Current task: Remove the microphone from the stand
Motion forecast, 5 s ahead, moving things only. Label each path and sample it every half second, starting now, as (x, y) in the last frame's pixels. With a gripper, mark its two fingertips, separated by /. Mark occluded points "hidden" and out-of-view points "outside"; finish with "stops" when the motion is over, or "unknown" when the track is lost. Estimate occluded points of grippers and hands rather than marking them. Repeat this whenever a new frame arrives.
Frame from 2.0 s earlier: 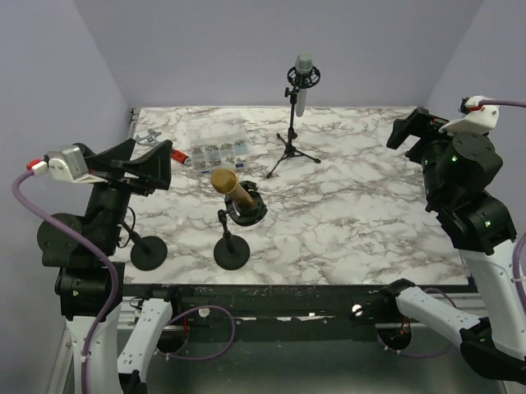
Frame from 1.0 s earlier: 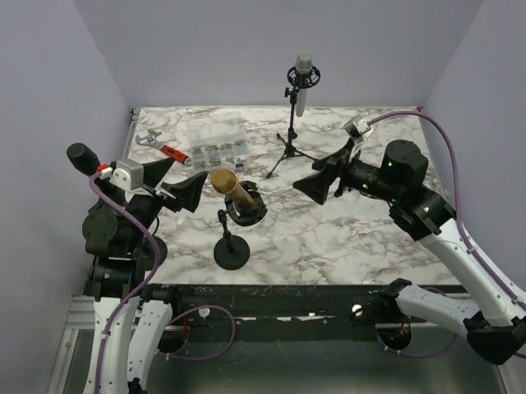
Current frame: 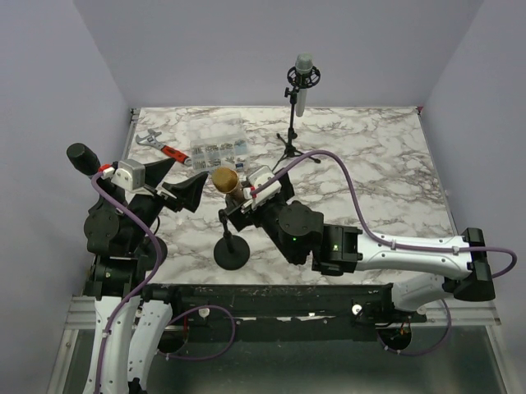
gold microphone: (233, 190) (230, 189) (230, 180) (243, 162) (321, 131) (356, 111) (380, 146) (414, 187) (425, 231) (415, 242) (420, 246)
robot's left gripper: (174, 157)/(205, 170) (174, 158)/(205, 171) (175, 158)/(206, 170) (176, 157)/(206, 170) (178, 158)/(207, 170) (178, 158)/(208, 170) (182, 159)/(211, 171) (188, 160)/(216, 175) (201, 165)/(227, 182) (205, 167)/(230, 186) (206, 168)/(231, 188)
robot's right gripper: (228, 195)/(261, 172) (228, 192)/(245, 179) (223, 182)/(237, 171) (226, 159)/(242, 148) (313, 122)/(331, 120) (353, 118)/(367, 119) (381, 135)/(390, 143) (418, 184)/(418, 195) (425, 229)/(425, 240) (417, 242)/(418, 253) (420, 245)/(422, 255)

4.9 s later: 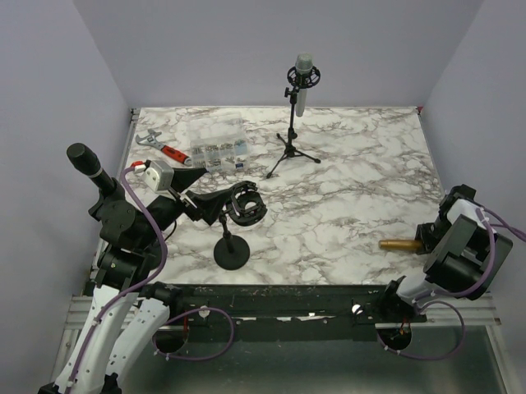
robot's left gripper: (206, 168)/(231, 188) (205, 169)/(230, 188) (204, 169)/(230, 188) (204, 169)/(230, 188) (204, 169)/(230, 187) (205, 172)/(230, 188) (199, 205)/(221, 211) (208, 215)/(224, 208) (208, 215)/(221, 210) (210, 212)/(221, 207) (216, 212)/(226, 206)
robot's right gripper: (419, 244)/(421, 254) (420, 238)/(426, 264) (427, 228)/(434, 255) (398, 176)/(415, 202) (297, 175)/(317, 181) (274, 186)/(282, 188) (271, 186)/(277, 189) (274, 190)/(281, 191) stops

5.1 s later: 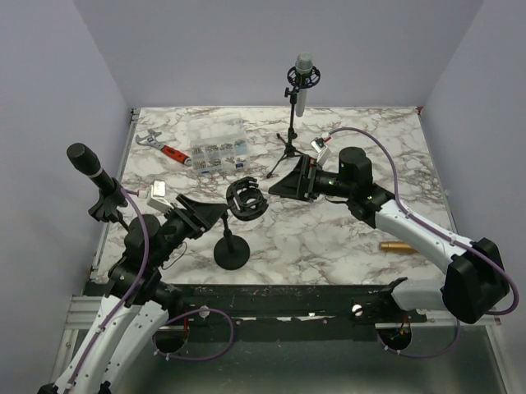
silver microphone: (302, 84) (302, 84) (302, 84) (302, 84) (302, 84) (302, 84) (302, 84) (304, 84) (309, 76) (320, 59) (341, 48)
robot's left gripper: (217, 213)/(226, 207) (220, 232)/(228, 225) (209, 237)/(227, 226) (201, 219)/(223, 220) (218, 147)/(242, 167) (229, 154)/(254, 177) (221, 150)/(248, 175) (223, 149)/(250, 174) (224, 149)/(250, 174) (226, 149)/(252, 173) (229, 149)/(254, 172)
robot's right gripper: (270, 190)/(281, 194) (269, 192)/(281, 197) (273, 193)/(289, 196) (294, 180)/(319, 181) (293, 141)/(316, 148) (309, 71)/(336, 76) (296, 66)/(321, 67) (294, 68)/(313, 67) (299, 58)/(313, 57) (319, 19)/(336, 19) (341, 14)/(359, 17)

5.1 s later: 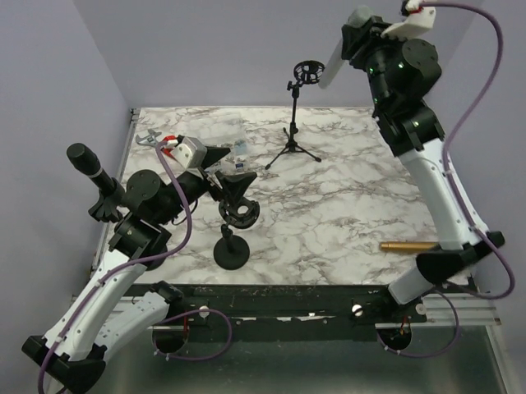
silver microphone: (344, 46) (374, 125) (369, 183) (362, 201) (388, 213) (398, 224) (404, 233) (411, 229) (414, 228) stops
robot's left gripper: (229, 149)/(255, 172) (235, 151)/(259, 173) (235, 129)/(259, 152) (226, 140)/(253, 166) (225, 143)/(254, 171) (229, 144)/(257, 173) (232, 145)/(260, 174) stops
robot's right gripper: (350, 25)/(367, 28) (402, 120)/(416, 126) (380, 168)/(394, 174) (376, 173)/(387, 182) (403, 191)/(409, 204) (419, 219)/(423, 232) (428, 226)/(429, 239) (435, 223)/(437, 236) (438, 222)/(440, 234) (439, 218)/(441, 235) (438, 211)/(442, 236)

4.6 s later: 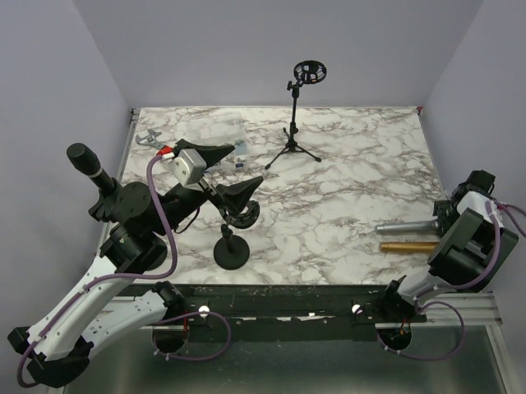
robot's left gripper: (233, 147)/(261, 176) (235, 147)/(262, 177) (232, 146)/(260, 175) (227, 145)/(257, 173) (225, 144)/(256, 170) (227, 144)/(257, 170) (227, 144)/(257, 170) (227, 144)/(257, 170) (227, 144)/(257, 170) (227, 144)/(257, 170) (202, 146)/(237, 164)
robot's right gripper: (438, 217)/(441, 236) (438, 208)/(443, 235) (416, 179)/(428, 206) (322, 143)/(335, 158) (299, 124)/(300, 140) (297, 124)/(296, 136) (294, 128)/(292, 136) (292, 129)/(292, 133) (286, 125)/(289, 128) (284, 126)/(290, 126) (289, 132)/(294, 129)

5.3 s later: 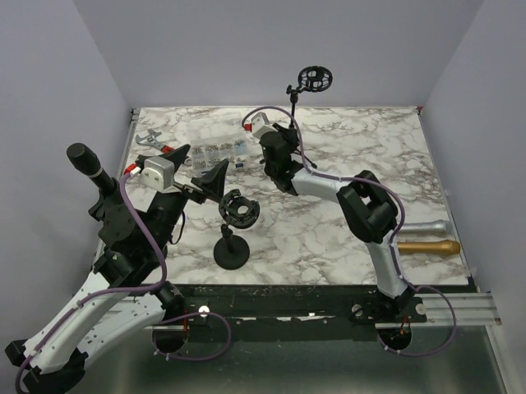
black tripod microphone stand: (296, 118) (294, 122) (291, 127) stops
round-base stand with clip: (132, 232) (132, 232) (132, 232) (132, 232) (132, 232) (132, 232) (132, 232) (132, 232) (137, 228) (145, 222) (154, 213)
robot's left gripper: (190, 145)/(227, 159) (190, 145)/(226, 159) (190, 145)/(227, 159) (194, 145)/(230, 159) (201, 141)/(238, 157) (157, 149)/(198, 155) (102, 191)/(143, 180) (87, 195)/(127, 176) (86, 185)/(124, 165) (96, 170)/(111, 160) (118, 151)/(131, 146)
robot's right gripper: (288, 133)/(292, 130) (284, 135)/(293, 128) (277, 138)/(302, 127) (274, 160)/(300, 154) (269, 171)/(291, 166) (266, 183)/(283, 175) (261, 186)/(276, 176) (264, 187)/(279, 178) stops

